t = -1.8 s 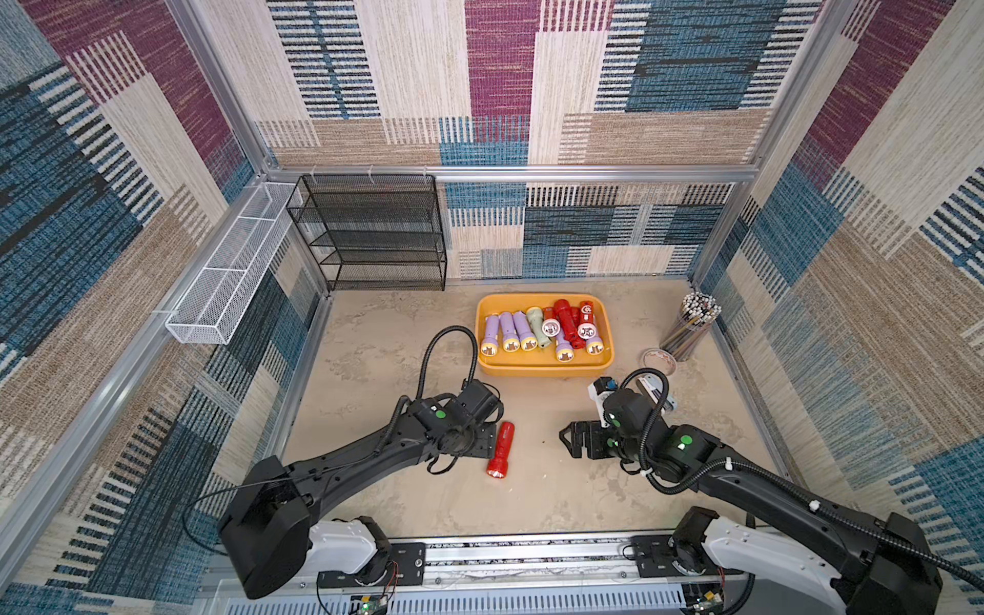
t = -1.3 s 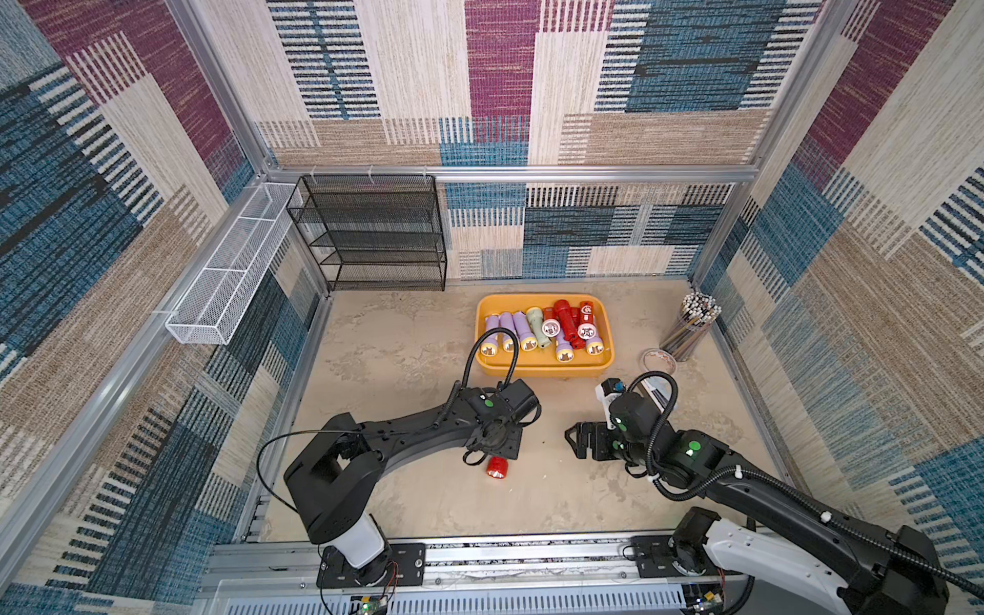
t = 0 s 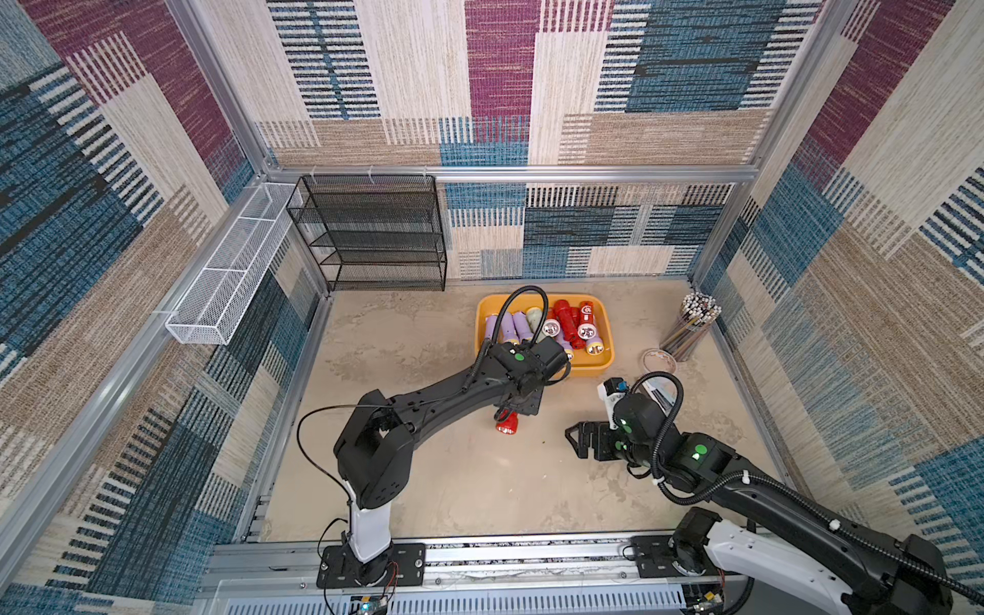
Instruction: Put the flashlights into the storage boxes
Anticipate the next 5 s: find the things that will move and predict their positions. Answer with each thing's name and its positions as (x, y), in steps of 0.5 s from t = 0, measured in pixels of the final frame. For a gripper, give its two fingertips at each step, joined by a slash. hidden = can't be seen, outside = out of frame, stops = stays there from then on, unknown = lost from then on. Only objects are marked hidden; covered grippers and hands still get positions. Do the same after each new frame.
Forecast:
red flashlight: (510, 406) (518, 331) (523, 327) (525, 321) (527, 317) stops
robot's left gripper: (507, 398)/(521, 402) (514, 326)/(527, 328) (516, 326)/(528, 325) (522, 320)/(534, 318) (522, 310)/(533, 306) (521, 309)/(538, 301) (513, 324)/(535, 318) (456, 407)/(485, 407) (423, 412)/(460, 408) (404, 396)/(448, 399) (380, 371)/(422, 370)
robot's right gripper: (566, 433)/(602, 431) (566, 433)/(601, 431) (564, 425)/(602, 423) (569, 422)/(607, 422) (566, 418)/(605, 417) (568, 404)/(608, 404) (576, 396)/(616, 396) (572, 406)/(610, 403) (573, 397)/(613, 394) (588, 385)/(630, 386) (600, 366)/(644, 366)

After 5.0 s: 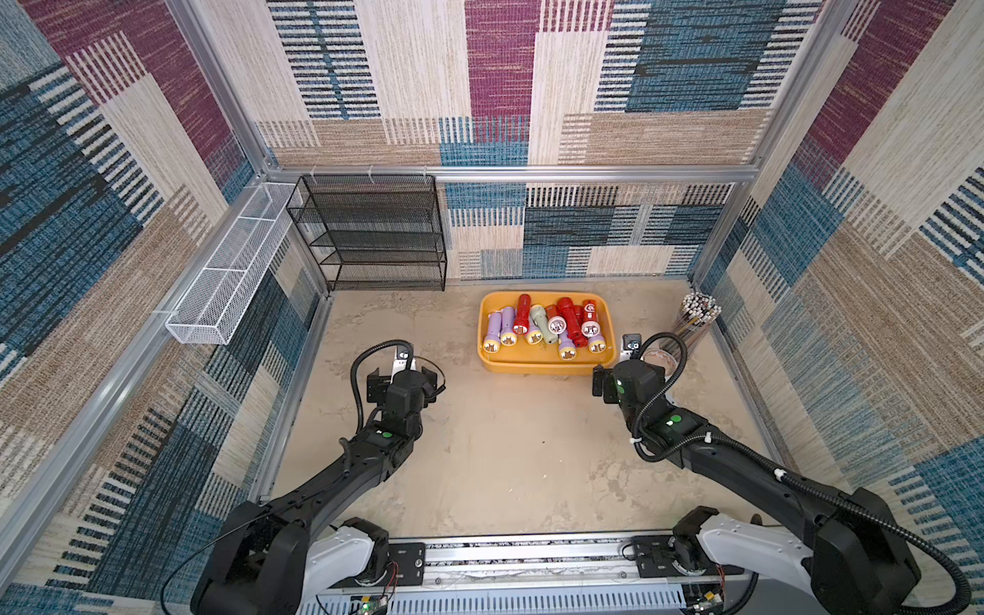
robot's left gripper: (380, 371)/(422, 370) (359, 377)/(399, 372) (355, 379)/(393, 373) (363, 374)/(402, 370) stops
robot's right gripper: (600, 366)/(644, 366) (624, 351)/(667, 356) (642, 356)/(685, 363) (636, 358)/(678, 361) (631, 365)/(672, 364) (631, 357)/(671, 355) stops

